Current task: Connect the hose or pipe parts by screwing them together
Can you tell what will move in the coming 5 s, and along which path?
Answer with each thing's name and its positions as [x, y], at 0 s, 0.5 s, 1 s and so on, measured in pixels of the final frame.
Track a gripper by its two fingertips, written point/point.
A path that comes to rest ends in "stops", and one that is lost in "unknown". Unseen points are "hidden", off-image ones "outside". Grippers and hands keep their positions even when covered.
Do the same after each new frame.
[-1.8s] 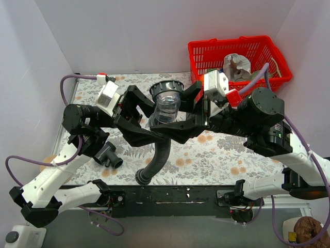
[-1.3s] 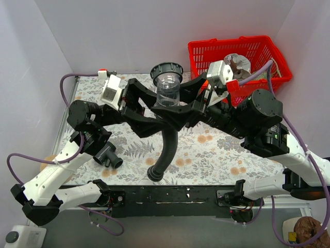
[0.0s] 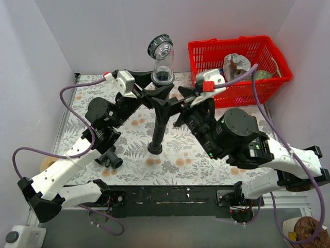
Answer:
grey corrugated hose: [161, 115] [180, 130] [160, 136] [151, 139] [147, 141] [144, 143] [143, 143] [137, 144] [140, 124] [141, 108] [129, 109]
clear elbow with grey nut: [162, 58] [171, 59] [146, 83] [130, 95] [127, 99] [127, 101] [126, 101] [120, 103] [109, 103] [100, 103] hidden
robot's left gripper: [161, 72]/[172, 82] [174, 80]/[182, 82] [149, 104]/[156, 99] [133, 114]/[144, 108] [126, 108]/[140, 103] [133, 107]/[135, 127] [149, 150]/[138, 165] [152, 158]/[146, 165] [162, 132]/[159, 137] [160, 107]/[159, 113] [144, 98]/[145, 105]
robot's right gripper: [152, 99]/[178, 88] [181, 114]/[206, 105] [185, 119]/[210, 112] [181, 120]/[204, 112] [180, 119]/[203, 112] [186, 124]/[208, 116] [187, 127]/[208, 118] [190, 125]/[211, 116] [187, 129]/[206, 120] [166, 152]/[182, 138] [142, 163]/[154, 148]

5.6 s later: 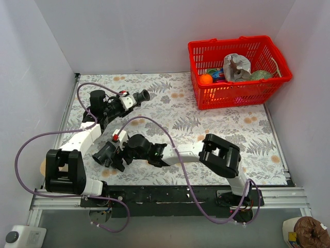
grey corrugated hose: [113, 111] [117, 113] [120, 115] [127, 130] [136, 155] [138, 155] [139, 154] [139, 154] [139, 154] [139, 154] [143, 151]
grey branched pipe fitting: [108, 156] [128, 152] [149, 148] [175, 146] [205, 145] [204, 148] [203, 150] stops
robot's left gripper: [131, 99]/[135, 105] [131, 97]/[134, 104] [133, 97]/[136, 104] [157, 119]/[158, 127] [159, 155]/[158, 162] [165, 154]/[158, 169] [167, 155]/[160, 169] [168, 157]/[163, 167] [170, 154]/[163, 169] [167, 156]/[162, 169] [170, 156]/[166, 166]
robot's right gripper: [111, 164]/[120, 149] [110, 161]/[118, 149] [133, 154]/[140, 147] [190, 150]/[201, 148] [203, 153]/[214, 153] [204, 157]/[214, 156] [201, 157]/[211, 157] [201, 157]/[212, 157] [200, 156]/[214, 156] stops

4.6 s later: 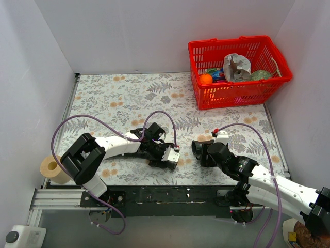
grey corrugated hose: [139, 154] [144, 150] [148, 132] [150, 119] [148, 111] [143, 110] [140, 110] [140, 109] [138, 109] [138, 110] [139, 112]
clear elbow with grey nut: hidden [102, 156] [102, 156] [121, 152] [135, 150] [135, 150] [136, 151] [135, 151] [134, 150] [135, 153] [134, 155]
grey branched pipe fitting: [203, 150] [203, 150] [203, 150] [203, 150] [203, 150] [203, 150] [202, 151] [198, 150] [188, 146] stops
robot's left gripper: [168, 157]/[164, 167] [172, 153]/[169, 163] [176, 104]/[179, 117] [163, 84]/[171, 99] [150, 73]/[161, 88] [142, 72]/[153, 87] [135, 72]/[148, 88] [135, 72]/[147, 87] [133, 72]/[146, 87] [133, 73]/[146, 89] [134, 76]/[146, 92]
robot's right gripper: [200, 156]/[214, 155] [202, 154]/[216, 154] [206, 152]/[220, 153] [203, 152]/[216, 153] [202, 148]/[216, 148] [206, 144]/[215, 145] [214, 154]/[218, 155] [205, 163]/[208, 164] [179, 141]/[191, 141] [190, 139]/[205, 139] [188, 141]/[202, 141]

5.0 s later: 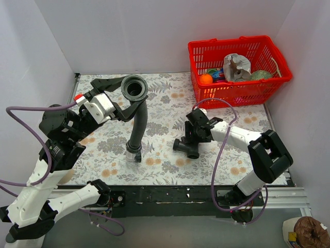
grey corrugated hose: [139, 112] [139, 114] [141, 127] [151, 129] [165, 124] [167, 118] [170, 117] [169, 114] [170, 113] [170, 112] [162, 109]
clear elbow with grey nut: [134, 156] [134, 156] [135, 164] [137, 165] [143, 165] [157, 157] [163, 156] [164, 154] [164, 154] [164, 154] [158, 154]
grey branched pipe fitting: [186, 148] [185, 146] [189, 90] [188, 67] [186, 69] [175, 79] [176, 79] [174, 71] [177, 69] [205, 67] [213, 82]
robot's left gripper: [134, 76]/[146, 92] [135, 78]/[146, 94] [145, 97]/[153, 112] [164, 97]/[169, 111] [178, 85]/[182, 101] [183, 78]/[186, 95] [183, 79]/[186, 95] [179, 74]/[185, 88] [180, 76]/[187, 90] [179, 79]/[185, 95] [172, 70]/[178, 87]
robot's right gripper: [188, 141]/[201, 141] [186, 139]/[198, 140] [187, 80]/[200, 79] [191, 57]/[203, 46] [188, 60]/[199, 44] [176, 70]/[186, 53] [179, 71]/[191, 54] [177, 64]/[192, 53] [177, 63]/[197, 54] [211, 53]/[233, 48] [210, 75]/[231, 67]

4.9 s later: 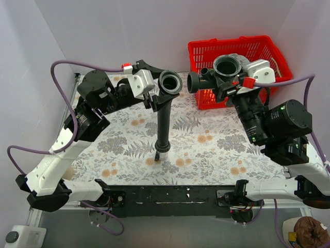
grey corrugated hose: [164, 110] [142, 106] [138, 112] [140, 120] [146, 128] [154, 131] [163, 131] [168, 134] stops
clear elbow with grey nut: [161, 154] [139, 150] [137, 158] [139, 165] [135, 171] [143, 174] [165, 175] [176, 176] stops
grey branched pipe fitting: [215, 76] [198, 122] [193, 141] [190, 140] [201, 98] [197, 83] [182, 93] [177, 95] [174, 99] [173, 101] [175, 101]
robot's left gripper: [172, 73]/[179, 90] [149, 66]/[157, 85] [146, 76]/[153, 95] [150, 82]/[156, 101] [162, 97]/[166, 115] [167, 101]/[170, 118] [175, 95]/[177, 113] [177, 101]/[177, 119] [178, 101]/[178, 119] [180, 101]/[180, 118] [182, 100]/[182, 116]
robot's right gripper: [212, 74]/[233, 66] [191, 117]/[199, 106] [188, 139]/[194, 128] [187, 142]/[192, 132] [187, 78]/[203, 69] [198, 78]/[206, 59] [187, 90]/[190, 66] [173, 88]/[174, 67] [171, 93]/[173, 72] [171, 94]/[174, 73] [175, 95]/[179, 74]

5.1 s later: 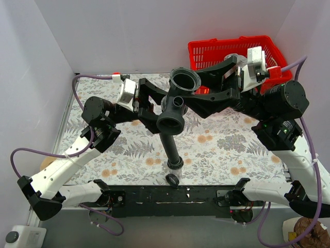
grey corrugated hose: [168, 132] [170, 129] [168, 123] [167, 124] [168, 124] [168, 124] [168, 122] [167, 121] [167, 121] [167, 114] [167, 111]
clear elbow with grey nut: [174, 176] [176, 174] [172, 166] [172, 169] [173, 170] [173, 170] [173, 170] [173, 169] [172, 168] [174, 164] [174, 159]
grey branched pipe fitting: [176, 101] [178, 95] [172, 87] [170, 86] [177, 88] [176, 88] [173, 83] [172, 83] [174, 83] [171, 86] [180, 176]
robot's left gripper: [182, 99]/[182, 116] [180, 91]/[182, 108] [181, 85]/[184, 102] [181, 87]/[185, 103] [181, 87]/[185, 103] [181, 87]/[185, 103] [180, 84]/[184, 100] [180, 84]/[184, 100] [180, 84]/[185, 99] [176, 75]/[183, 90] [176, 75]/[183, 89]
robot's right gripper: [176, 94]/[180, 74] [180, 89]/[185, 69] [176, 81]/[183, 62] [171, 79]/[179, 62] [179, 84]/[187, 67] [179, 83]/[187, 67] [178, 78]/[187, 65] [177, 78]/[186, 64] [180, 81]/[188, 69] [181, 84]/[181, 84] [178, 79]/[178, 79]

